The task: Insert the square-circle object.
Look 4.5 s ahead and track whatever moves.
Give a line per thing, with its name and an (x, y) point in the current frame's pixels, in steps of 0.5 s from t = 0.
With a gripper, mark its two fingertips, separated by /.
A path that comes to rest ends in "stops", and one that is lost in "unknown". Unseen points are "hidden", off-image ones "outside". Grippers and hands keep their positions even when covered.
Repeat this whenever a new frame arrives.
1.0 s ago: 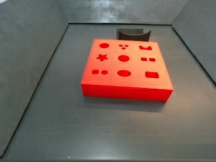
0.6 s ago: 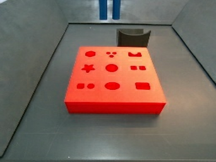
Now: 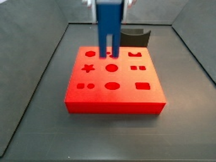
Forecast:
blue square-circle peg: (109, 27) (94, 45) (86, 56) (83, 57) (81, 62) (77, 67) (80, 67) (84, 68) (86, 73) (86, 78)
gripper: (119, 20)/(98, 21) (104, 40)/(83, 40) (95, 50)/(76, 51) (92, 51)/(73, 52) (89, 57)/(71, 58) (85, 63)/(68, 63) (89, 62)/(72, 62) (92, 62)/(74, 62) (94, 70)/(78, 69) (93, 75)/(77, 75)

